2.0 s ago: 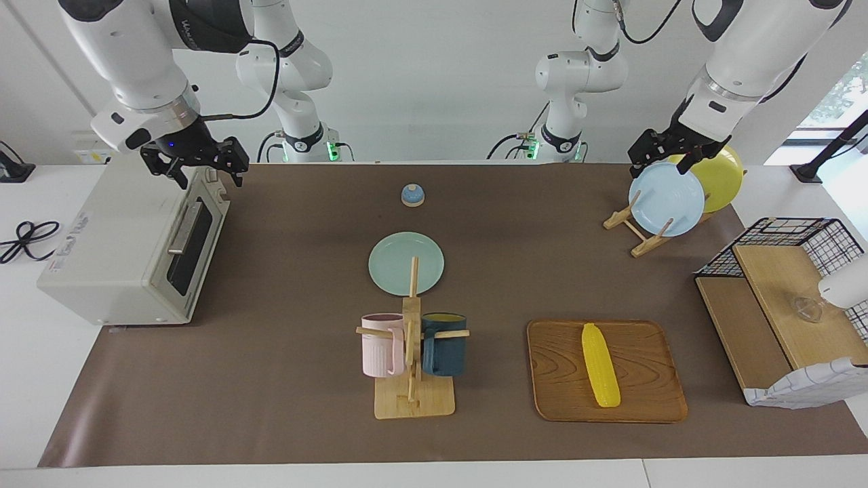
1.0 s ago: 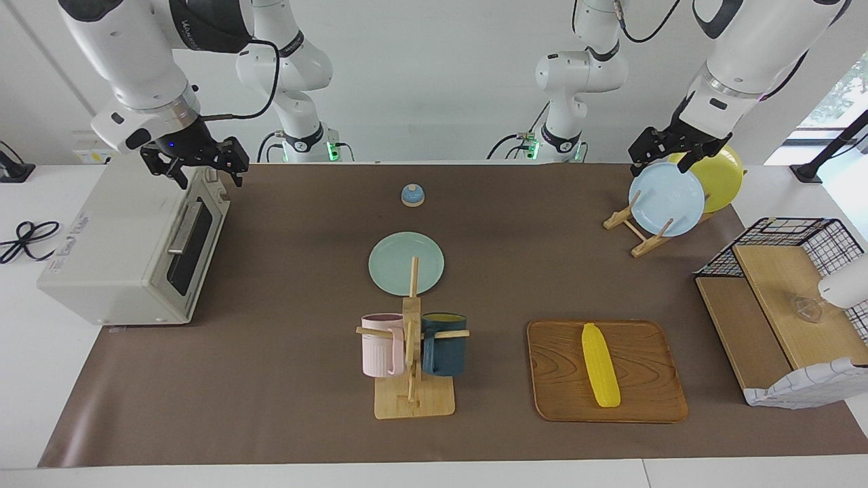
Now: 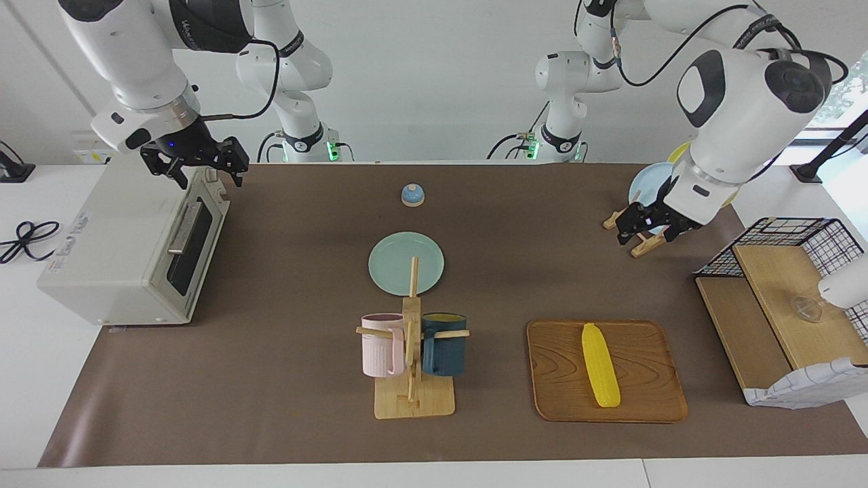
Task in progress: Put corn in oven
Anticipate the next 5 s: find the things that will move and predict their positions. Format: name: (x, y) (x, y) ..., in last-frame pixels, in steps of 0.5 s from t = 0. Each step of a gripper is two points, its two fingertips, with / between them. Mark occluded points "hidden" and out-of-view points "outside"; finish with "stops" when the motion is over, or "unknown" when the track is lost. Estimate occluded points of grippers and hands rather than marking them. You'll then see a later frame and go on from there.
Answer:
yellow corn cob: (599, 365) (599, 365) (599, 365) (599, 365) (600, 364) (602, 361) (605, 358) (605, 310) (553, 233) (458, 212) (417, 245)
robot's left gripper: (626, 241)/(669, 238) (594, 319)/(635, 317) (592, 356)/(633, 355) (593, 369)/(635, 368) (588, 374)/(629, 374) (586, 374)/(626, 376) (592, 375)/(617, 376) (598, 321)/(622, 318) (512, 219)/(535, 216) (435, 217)/(456, 215) (402, 252)/(423, 251)

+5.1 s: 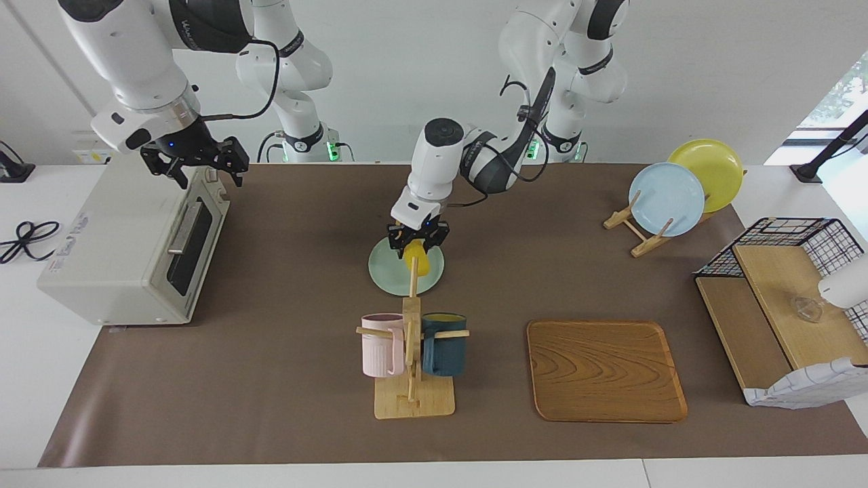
oven door with glass window: (197, 244) (197, 244) (197, 244) (197, 244) (197, 244) (197, 244) (203, 245) (218, 249) (231, 260) (236, 267) (236, 267)
robot's left gripper: (399, 258)/(420, 256) (393, 272)/(413, 270) (390, 271)/(424, 268) (436, 271)/(472, 265) (556, 236)/(595, 231) (626, 197)/(668, 195) (626, 175)/(668, 174) stops
robot's right gripper: (185, 184)/(236, 183) (176, 186)/(212, 186) (197, 220)/(198, 220) (195, 226)/(196, 226) (183, 224)/(184, 224) (184, 224)/(184, 224) (210, 230)/(210, 230) (246, 250)/(247, 250) (270, 272)/(270, 272) (273, 282)/(273, 282) (303, 284)/(303, 284)

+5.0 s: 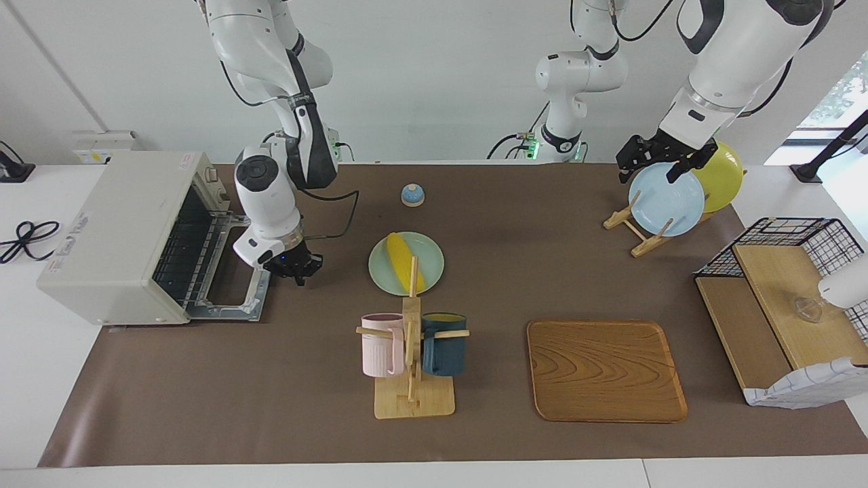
yellow corn cob: (406, 263) (406, 263) (406, 263) (406, 263) (406, 263) (406, 263) (404, 263) (372, 255) (286, 246) (207, 241) (172, 245)
pale green plate: (406, 263) (406, 263) (406, 263) (406, 263) (406, 263) (406, 263) (404, 263) (375, 254) (292, 245) (215, 241) (180, 244)
robot's right gripper: (303, 284)/(303, 284) (309, 266)/(328, 265) (367, 238)/(407, 235) (419, 251)/(456, 247) (433, 256)/(458, 252) (431, 258)/(448, 255) (433, 255)/(436, 255) (414, 249)/(415, 249) (335, 246)/(336, 246) (255, 231)/(256, 231) (212, 235)/(213, 235)

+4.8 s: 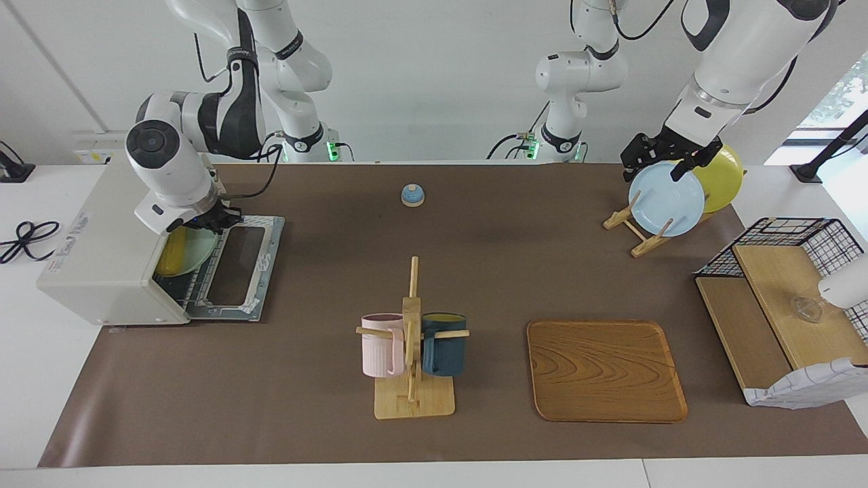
oven door with glass window: (236, 267) (236, 267) (236, 267) (236, 267) (236, 267) (236, 267) (236, 267) (236, 267) (236, 267) (235, 264) (220, 251)
robot's right gripper: (216, 231)/(218, 231) (215, 237)/(216, 237) (216, 245)/(217, 245) (214, 246)/(219, 246) (211, 244)/(229, 243) (265, 250)/(266, 250) (284, 270)/(285, 270) (281, 269)/(281, 269) (276, 268)/(276, 268) (270, 260)/(271, 260) (240, 238)/(241, 238)

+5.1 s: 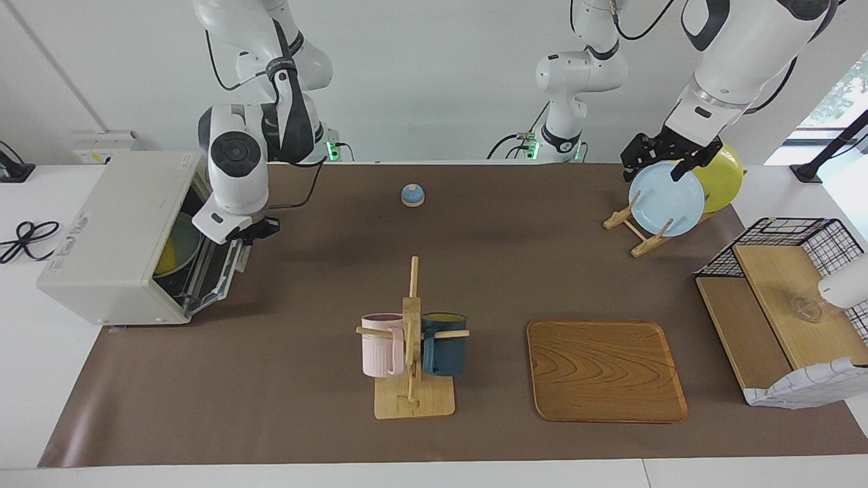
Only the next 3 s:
oven door with glass window: (218, 249) (197, 244) stops
robot's right gripper: (234, 236)/(235, 236) (184, 222)/(184, 222) (186, 212)/(187, 212) (188, 184)/(208, 183) (179, 184)/(228, 177) (192, 181)/(242, 177) (184, 181)/(234, 178)

